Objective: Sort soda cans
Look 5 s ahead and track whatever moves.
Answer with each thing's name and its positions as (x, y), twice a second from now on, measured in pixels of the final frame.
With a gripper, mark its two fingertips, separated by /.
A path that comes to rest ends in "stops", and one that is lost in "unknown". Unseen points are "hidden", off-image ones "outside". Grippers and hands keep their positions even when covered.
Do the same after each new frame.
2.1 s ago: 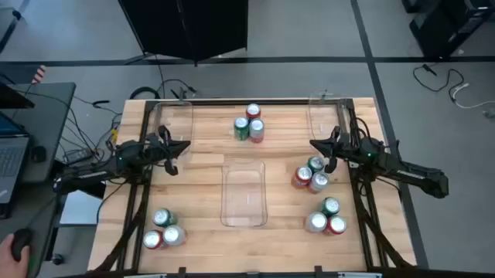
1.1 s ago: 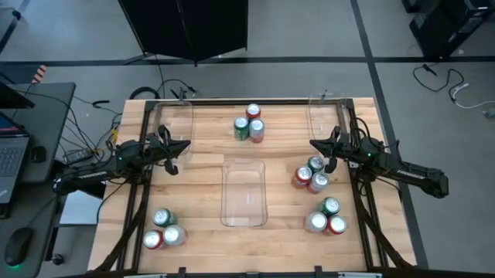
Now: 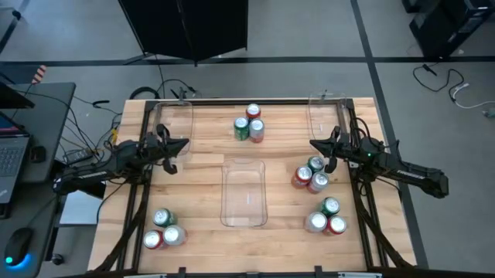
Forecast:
robot's left gripper: (189, 140)/(189, 141) (192, 144)/(192, 145) (204, 138)/(204, 138) (226, 121)/(226, 122) (231, 113)/(231, 114) (238, 109)/(239, 111) (236, 100)/(242, 111) (229, 107)/(234, 120) (235, 108)/(239, 121) stops

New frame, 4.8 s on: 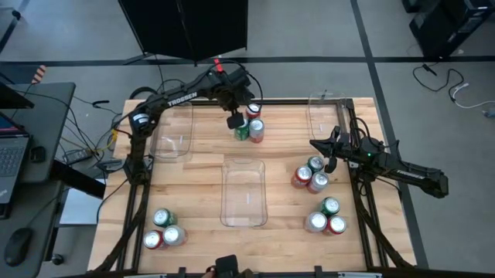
green soda can: (241, 129) (241, 129) (239, 129) (234, 130) (229, 130) (224, 125) (216, 116) (191, 104) (178, 109) (183, 114) (185, 113)
robot's left gripper: (237, 106)/(240, 119) (237, 112)/(241, 125) (240, 117)/(243, 130) (239, 118)/(242, 131) (228, 122)/(230, 132) (224, 117)/(227, 127) (205, 102)/(210, 113) (177, 84)/(187, 91) (164, 101)/(173, 107) (184, 109)/(193, 114) (170, 103)/(179, 109)

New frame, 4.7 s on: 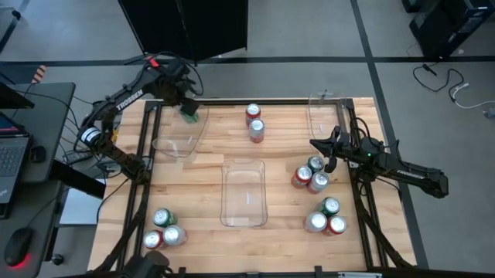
green soda can: (188, 113) (182, 113) (177, 113) stops
robot's left gripper: (179, 104)/(188, 109) (170, 105)/(179, 111) (169, 105)/(179, 112) (165, 99)/(176, 108) (173, 94)/(179, 101) (207, 105)/(207, 105) (211, 134)/(211, 134) (209, 149)/(209, 149) stops
robot's right gripper: (310, 141)/(310, 141) (310, 141)/(310, 141) (310, 141)/(310, 141) (310, 141)/(310, 141) (310, 141)/(310, 141) (310, 141)/(310, 141) (310, 141)/(310, 141) (313, 136)/(313, 136) (310, 137)/(311, 135) (292, 137)/(293, 132) (259, 137)/(265, 126)

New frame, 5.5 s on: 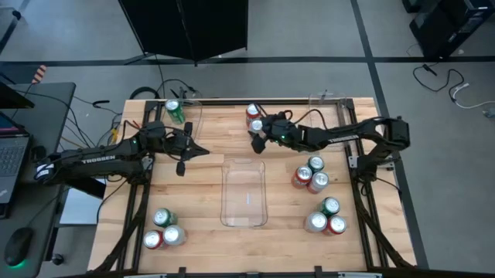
silver soda can: (257, 130) (257, 130) (255, 132) (254, 145) (250, 171) (250, 168) stops
robot's right gripper: (248, 131)/(260, 119) (250, 130)/(262, 120) (250, 132)/(258, 124) (251, 145)/(259, 134) (246, 171)/(253, 159) (244, 168)/(253, 158) (243, 169)/(254, 157) (245, 157)/(256, 146) (248, 121)/(262, 111) (245, 115)/(259, 106) (245, 117)/(256, 110)

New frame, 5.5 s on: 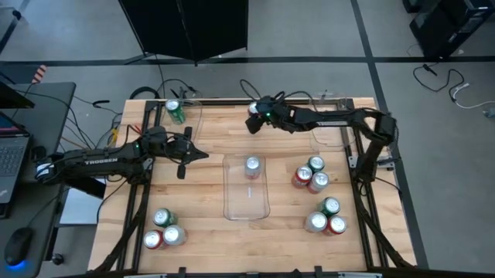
red soda can: (254, 114) (285, 114) (315, 114) (317, 112) (311, 109) (312, 108) (316, 108) stops
clear plastic tray: (328, 122) (328, 122) (328, 122) (323, 122) (312, 121) stops
robot's left gripper: (209, 156)/(209, 156) (209, 156)/(209, 156) (209, 156)/(209, 156) (209, 156)/(209, 156) (209, 157)/(209, 157) (209, 157)/(209, 157) (209, 157)/(209, 157) (209, 157)/(209, 157) (209, 166)/(209, 166) (209, 171)/(209, 171) (209, 170)/(209, 171)
robot's right gripper: (252, 113)/(261, 106) (296, 96)/(309, 92) (319, 105)/(332, 105) (305, 111)/(317, 111) (306, 104)/(318, 103) (309, 105)/(321, 104) (310, 104)/(325, 102) (311, 99)/(327, 97) (285, 129)/(288, 126) (253, 197)/(253, 196) (239, 221)/(239, 221)

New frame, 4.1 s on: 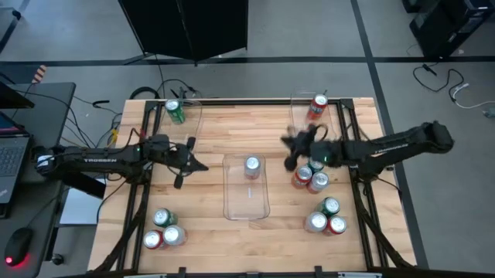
silver soda can: (252, 168) (252, 168) (252, 168) (252, 167) (253, 163) (253, 157) (255, 136) (257, 124) (258, 119) stops
clear plastic tray: (246, 187) (246, 187) (246, 187) (246, 186) (245, 182) (245, 175) (246, 151) (249, 138) (251, 132) stops
robot's left gripper: (208, 170)/(208, 170) (209, 172)/(209, 172) (209, 171)/(209, 171) (209, 170)/(209, 170) (209, 170)/(209, 170) (209, 170)/(209, 170) (209, 170)/(209, 170) (205, 165)/(205, 165) (194, 164)/(194, 165) (182, 155)/(182, 155) (188, 152)/(188, 152)
robot's right gripper: (280, 141)/(280, 140) (247, 207)/(247, 207) (238, 219)/(238, 218) (241, 197)/(241, 197) (241, 227)/(241, 227) (243, 206)/(243, 206) (245, 181)/(245, 181) (249, 164)/(249, 164) stops

